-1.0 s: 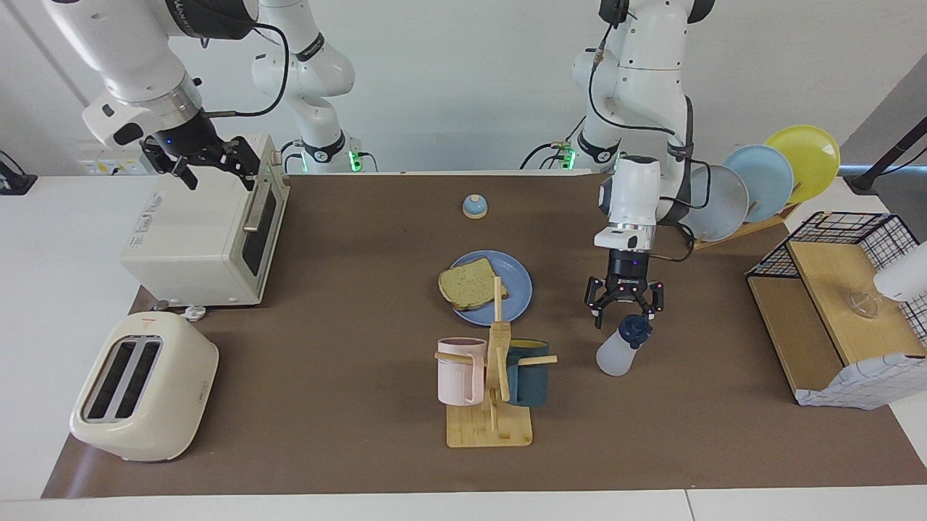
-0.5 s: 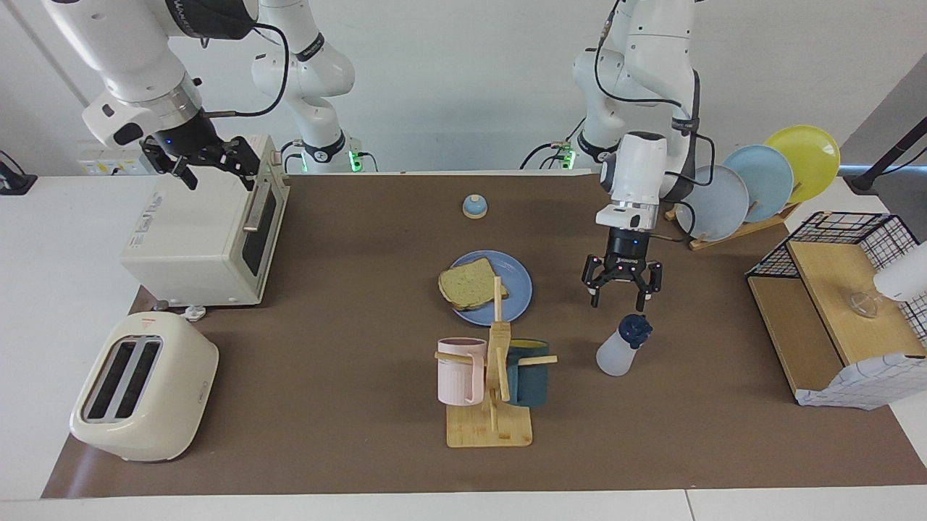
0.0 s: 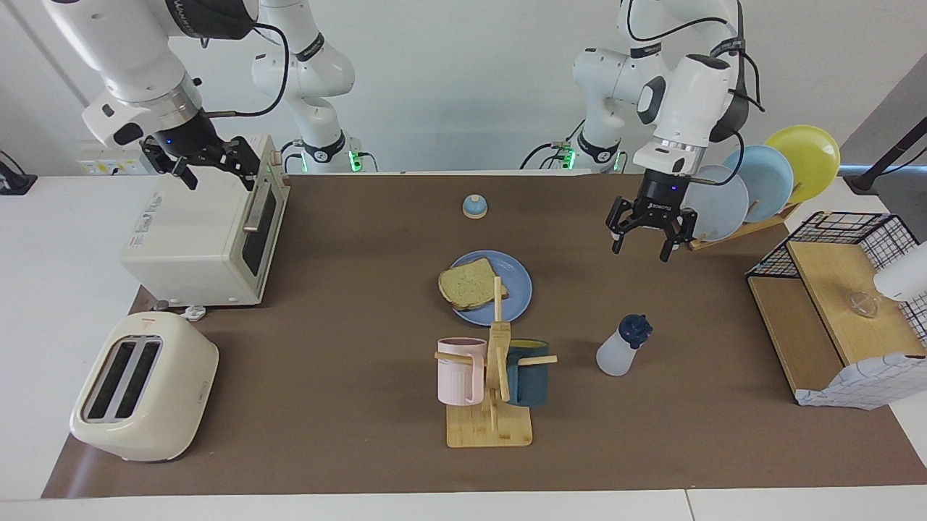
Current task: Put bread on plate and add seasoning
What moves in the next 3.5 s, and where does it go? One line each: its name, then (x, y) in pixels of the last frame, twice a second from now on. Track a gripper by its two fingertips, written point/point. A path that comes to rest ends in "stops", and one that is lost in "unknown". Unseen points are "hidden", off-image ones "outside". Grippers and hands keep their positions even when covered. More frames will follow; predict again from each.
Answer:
robot's left gripper: (619, 255)/(662, 261) (644, 222)/(693, 229) (674, 197)/(726, 201) (690, 178)/(739, 180) (696, 180)/(744, 180) (706, 183)/(755, 181) (713, 189)/(762, 186) (695, 193)/(742, 191)

